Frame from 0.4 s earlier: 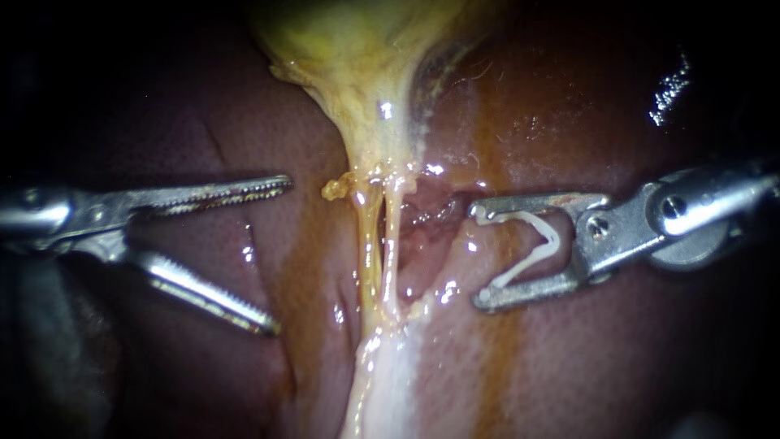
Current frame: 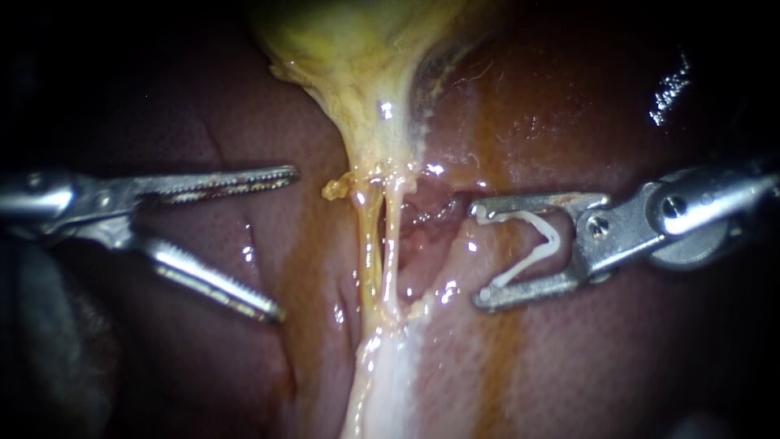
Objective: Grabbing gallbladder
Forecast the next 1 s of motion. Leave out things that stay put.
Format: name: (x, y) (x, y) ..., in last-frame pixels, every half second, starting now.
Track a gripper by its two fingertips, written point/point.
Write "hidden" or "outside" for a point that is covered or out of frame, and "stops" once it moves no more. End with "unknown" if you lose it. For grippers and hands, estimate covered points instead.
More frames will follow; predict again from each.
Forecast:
left gripper: (297, 173)/(283, 316) (361, 155)/(350, 226) (362, 174)/(358, 193)

